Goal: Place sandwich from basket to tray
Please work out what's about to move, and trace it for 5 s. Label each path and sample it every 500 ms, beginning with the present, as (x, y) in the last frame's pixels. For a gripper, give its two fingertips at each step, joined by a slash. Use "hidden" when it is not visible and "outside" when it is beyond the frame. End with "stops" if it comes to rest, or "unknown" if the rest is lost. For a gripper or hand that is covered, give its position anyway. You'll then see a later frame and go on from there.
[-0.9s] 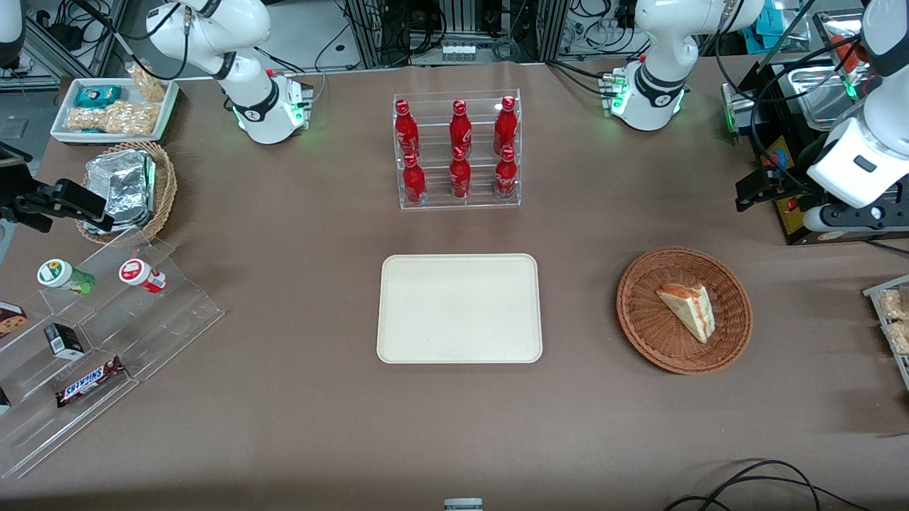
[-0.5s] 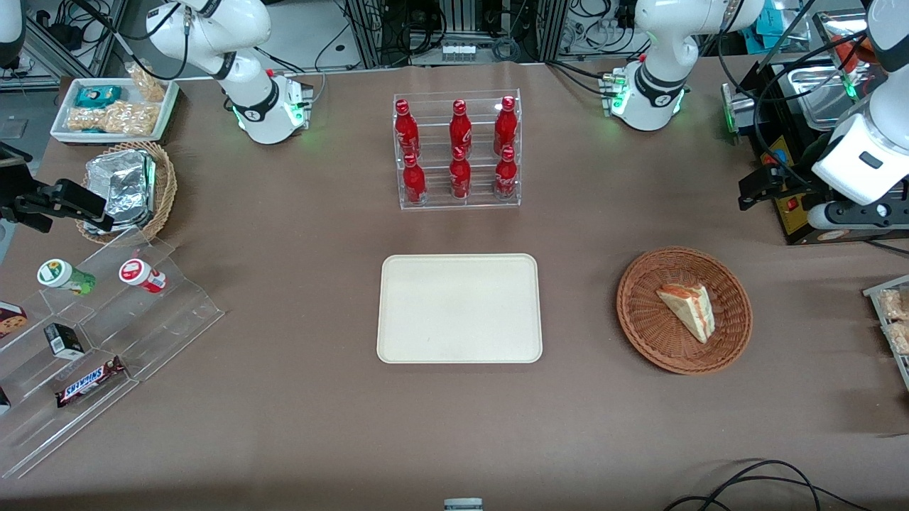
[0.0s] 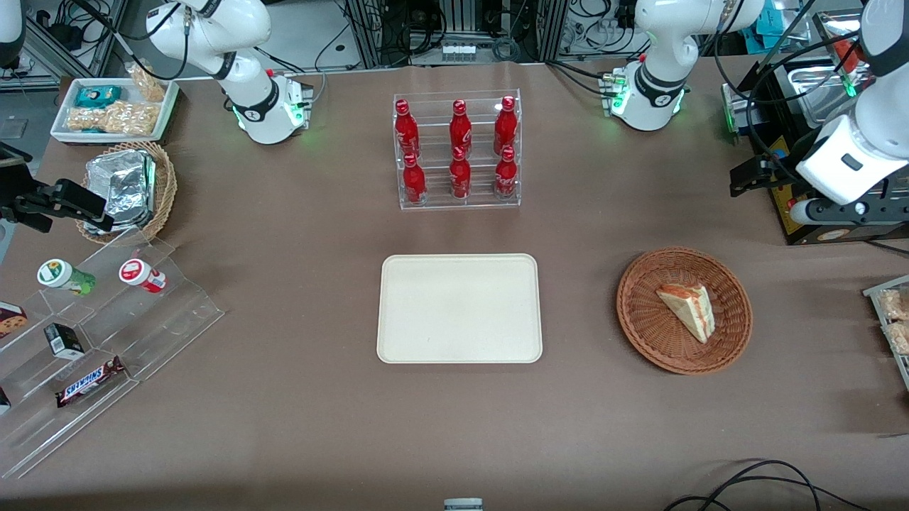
triangular sandwich: (687, 309) (687, 309) (687, 309) (687, 309) (663, 299) (635, 287) (578, 295) (520, 304) (463, 312) stops
gripper: (734, 192)/(790, 192) (710, 241)/(759, 239) (694, 293)/(726, 274) (686, 314)/(703, 284) (695, 289)/(704, 276) (636, 279)/(641, 275) (514, 284)/(519, 284) (463, 283)/(468, 283) (457, 292)/(472, 290) (471, 262)/(515, 250) (570, 264)/(614, 245)

